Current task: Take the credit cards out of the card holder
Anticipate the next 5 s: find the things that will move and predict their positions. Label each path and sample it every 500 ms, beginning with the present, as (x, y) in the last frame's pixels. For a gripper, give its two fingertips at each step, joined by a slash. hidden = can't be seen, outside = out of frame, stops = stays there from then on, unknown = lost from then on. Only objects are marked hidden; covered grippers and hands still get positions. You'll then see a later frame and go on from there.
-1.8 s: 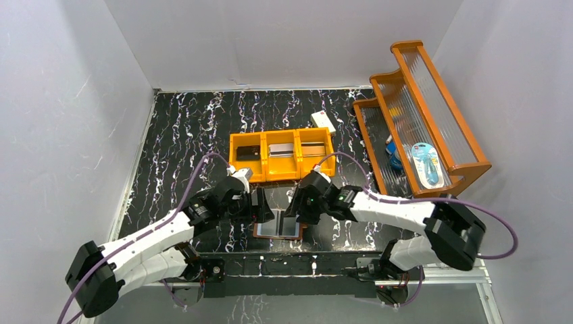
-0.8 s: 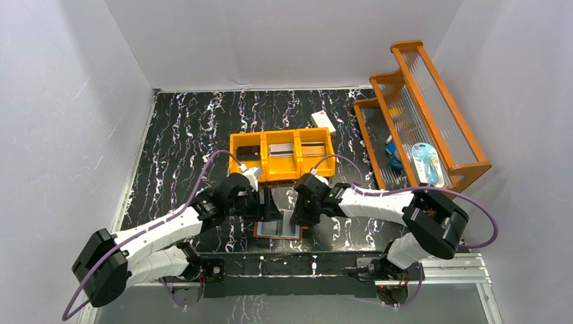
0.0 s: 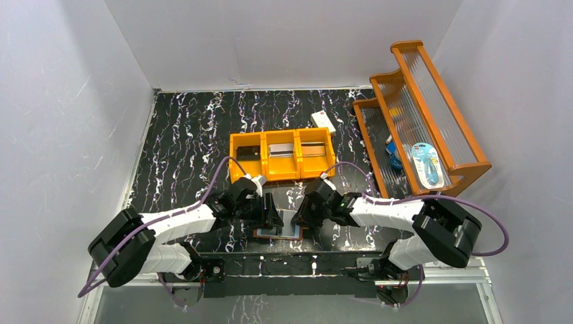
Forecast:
black credit card: (288, 225) (287, 224) (285, 223) (284, 223) (282, 223) (283, 223) (282, 223) (281, 222) stops

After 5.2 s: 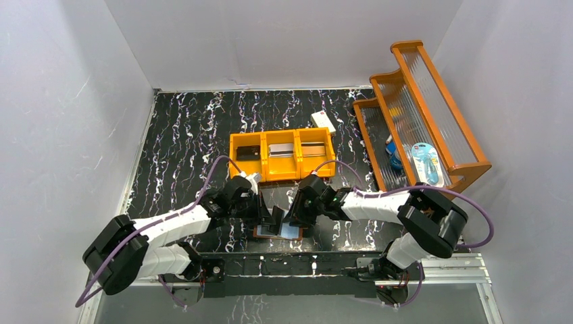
black credit card: (276, 220) (269, 207) (251, 201) (254, 199) (263, 195) (260, 180) (249, 166) (242, 165) hidden hidden (249, 166)
robot's left gripper: (275, 221)/(275, 221) (268, 208)/(268, 208) (247, 202)/(247, 202) (250, 203)/(250, 203) (266, 201)/(266, 201) (259, 179)/(259, 179) (246, 164)/(246, 164) (241, 162)/(241, 162) (241, 156)/(241, 156) stops
robot's right gripper: (285, 221)/(291, 224) (282, 206)/(291, 208) (272, 218)/(279, 220) (278, 215)/(287, 218) (277, 198)/(285, 201) (286, 191)/(293, 196) (296, 196)/(308, 203) (298, 200)/(310, 208) (300, 205)/(313, 214) stops

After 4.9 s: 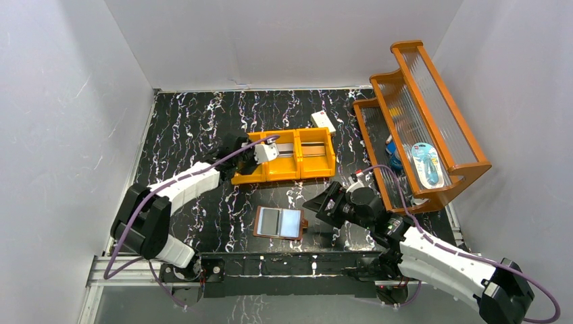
yellow three-compartment bin: (283, 155) (282, 155) (282, 155) (282, 155) (281, 155) (279, 155) (278, 150) (276, 147) stops
robot's left gripper: (246, 154)/(246, 154) (241, 146)/(247, 154) (230, 141)/(248, 149) (235, 143)/(252, 145) (243, 157)/(257, 157) (240, 156)/(253, 160) (241, 156)/(254, 163) (243, 159)/(254, 169) (240, 161)/(248, 167) (242, 165)/(242, 165) (238, 160)/(238, 160)
robot's right gripper: (304, 204)/(316, 215) (304, 205)/(318, 215) (301, 203)/(317, 212) (292, 193)/(310, 199) (296, 196)/(313, 202) (300, 201)/(316, 208) (300, 202)/(316, 209) (300, 204)/(317, 212) stops

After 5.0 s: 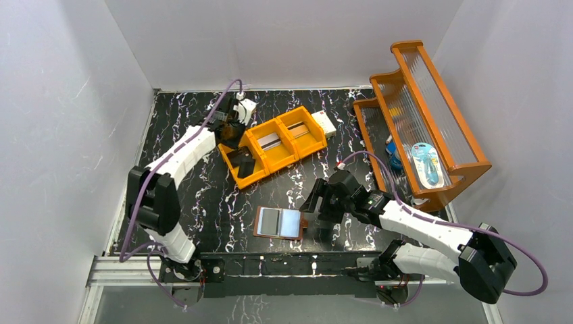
yellow three-compartment bin: (273, 147) (273, 147) (273, 147) (270, 150) (278, 163) stops
robot's left gripper: (235, 143)/(237, 144) (211, 158)/(235, 156) (217, 168)/(232, 165) (222, 168)/(225, 168) (225, 169)/(230, 169) (219, 162)/(233, 161) (239, 202)/(250, 199) (248, 205)/(255, 202) (257, 218)/(264, 218) (263, 223)/(268, 223) (264, 224)/(267, 224)
robot's right gripper: (301, 209)/(318, 217) (299, 203)/(318, 210) (300, 203)/(319, 210) (301, 205)/(319, 213) (300, 206)/(318, 214) (286, 210)/(299, 213) (270, 219)/(281, 222) (271, 225)/(279, 227) (274, 225)/(279, 227) stops

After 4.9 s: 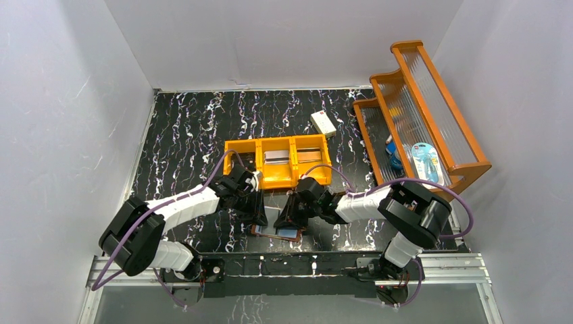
robot's right gripper: (275, 225)/(279, 227) (279, 226)/(279, 226) (283, 226)/(285, 227) (281, 227)/(283, 228) (281, 228)/(281, 228) (287, 230)/(287, 230) (287, 230)/(287, 230) (288, 230)/(288, 230) (284, 227)/(287, 229) (287, 226)/(287, 226) (287, 223)/(290, 226)

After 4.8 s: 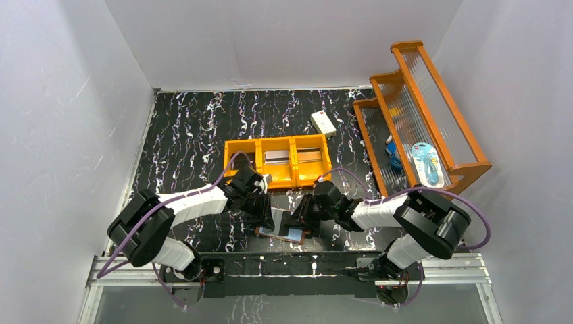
black credit card: (281, 223) (280, 221) (279, 220) (279, 220) (279, 220) (281, 222) (283, 222) (292, 222) (291, 214) (288, 212) (286, 209)
robot's left gripper: (273, 227)/(274, 227) (273, 227)/(274, 227) (273, 228)/(274, 228) (273, 228)/(274, 228) (273, 228)/(274, 228) (274, 229)/(274, 229) (273, 228)/(275, 228) (269, 219)/(277, 220) (264, 199)/(275, 197) (278, 202)/(281, 200) (282, 204)/(283, 203)
robot's right gripper: (286, 222)/(290, 225) (284, 220)/(287, 222) (283, 218)/(285, 219) (283, 219)/(285, 220) (287, 220)/(287, 220) (284, 222)/(286, 224) (288, 223)/(288, 223) (297, 220)/(297, 220) (293, 213)/(293, 213) (289, 208)/(289, 208) (290, 209)/(290, 209)

